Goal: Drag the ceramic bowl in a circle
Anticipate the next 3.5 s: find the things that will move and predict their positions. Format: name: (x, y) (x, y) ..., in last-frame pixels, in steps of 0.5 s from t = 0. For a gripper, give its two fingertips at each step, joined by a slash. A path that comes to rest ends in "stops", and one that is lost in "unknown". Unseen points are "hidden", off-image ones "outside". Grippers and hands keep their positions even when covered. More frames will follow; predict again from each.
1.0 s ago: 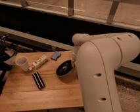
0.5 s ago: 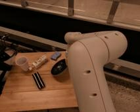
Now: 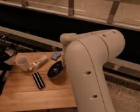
ceramic bowl with black interior: (56, 70) (57, 66) (65, 60) (70, 61) (65, 63) (61, 65) (57, 68) (54, 70)
robot's right gripper: (65, 68)/(67, 68) (66, 65)/(67, 65) (73, 59)/(75, 60) (79, 63)/(80, 63) (73, 63)/(74, 63) (67, 66)/(68, 66) (65, 68)/(66, 69) (63, 68)/(63, 68)

